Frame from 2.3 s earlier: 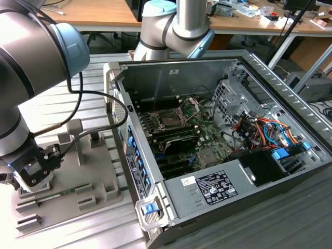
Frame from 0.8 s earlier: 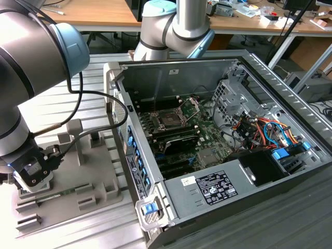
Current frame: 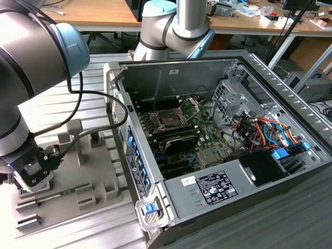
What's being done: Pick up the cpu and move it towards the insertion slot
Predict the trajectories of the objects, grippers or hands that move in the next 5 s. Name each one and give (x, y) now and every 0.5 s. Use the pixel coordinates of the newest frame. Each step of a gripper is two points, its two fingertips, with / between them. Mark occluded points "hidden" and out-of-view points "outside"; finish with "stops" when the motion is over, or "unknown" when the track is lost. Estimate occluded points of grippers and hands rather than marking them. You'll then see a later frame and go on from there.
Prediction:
gripper: (45, 176)/(22, 184) (45, 176)/(22, 184) (45, 176)/(21, 183) (43, 174)/(20, 181) (43, 174)/(19, 181) (43, 173)/(19, 180) (43, 172)/(19, 180) (42, 172)/(18, 179) (42, 171)/(17, 178) stops

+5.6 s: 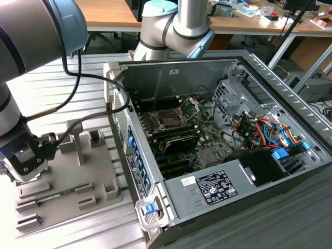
silver CPU chip: (28, 174) (28, 173) (27, 173) (27, 172) (26, 171) (25, 170) (25, 169) (24, 168) (23, 167) (22, 166) (21, 165)
gripper: (40, 168)/(15, 175) (40, 167)/(15, 175) (39, 166)/(14, 174) (39, 165)/(13, 173) (38, 164)/(12, 172) (38, 164)/(12, 171) (37, 163)/(11, 170) (37, 162)/(10, 169) (36, 160)/(9, 168) (35, 159)/(8, 166) (34, 158)/(7, 165)

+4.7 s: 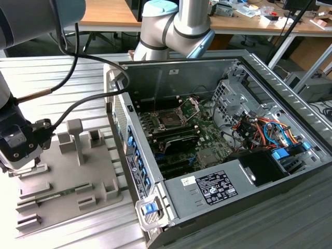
silver CPU chip: (22, 165) (21, 165) (20, 164) (20, 163) (19, 161) (18, 161) (17, 160) (16, 159) (16, 158) (15, 156) (14, 155)
gripper: (35, 159)/(8, 166) (34, 158)/(7, 165) (34, 157)/(6, 164) (33, 156)/(6, 163) (33, 155)/(5, 162) (32, 154)/(4, 161) (32, 153)/(3, 160) (31, 152)/(2, 159) (31, 151)/(2, 158) (30, 149)/(0, 157) (29, 148)/outside

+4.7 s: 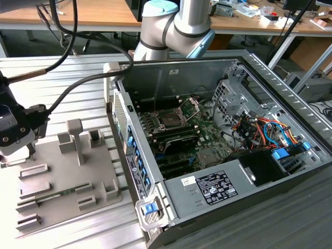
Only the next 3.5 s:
silver CPU chip: (15, 156) (13, 155) (13, 153) (12, 153) (11, 151) (11, 150) (10, 149) (9, 148)
gripper: (30, 149)/(0, 156) (29, 148)/outside (28, 147)/outside (28, 146)/outside (27, 145)/outside (26, 143)/outside (26, 142)/outside (25, 141)/outside

